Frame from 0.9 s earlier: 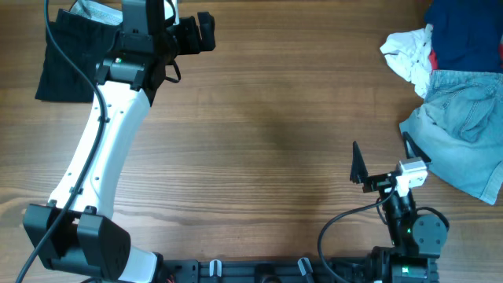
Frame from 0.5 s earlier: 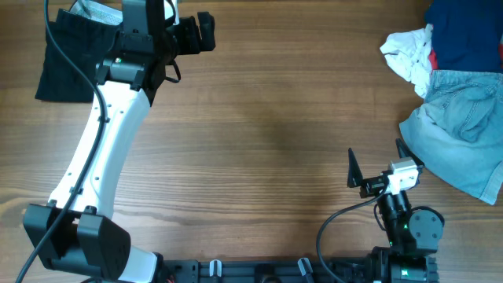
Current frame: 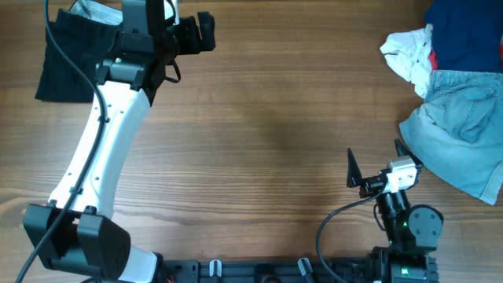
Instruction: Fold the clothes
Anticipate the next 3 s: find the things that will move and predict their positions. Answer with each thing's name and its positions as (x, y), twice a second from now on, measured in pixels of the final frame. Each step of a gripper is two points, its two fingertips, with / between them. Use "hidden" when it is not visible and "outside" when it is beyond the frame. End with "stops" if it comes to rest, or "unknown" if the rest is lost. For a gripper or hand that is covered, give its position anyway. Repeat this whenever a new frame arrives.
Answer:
robot's left gripper: (171, 23)/(213, 20) (161, 39)/(203, 35) (126, 93)/(169, 85) (115, 152)/(153, 143) (115, 155)/(153, 147) stops

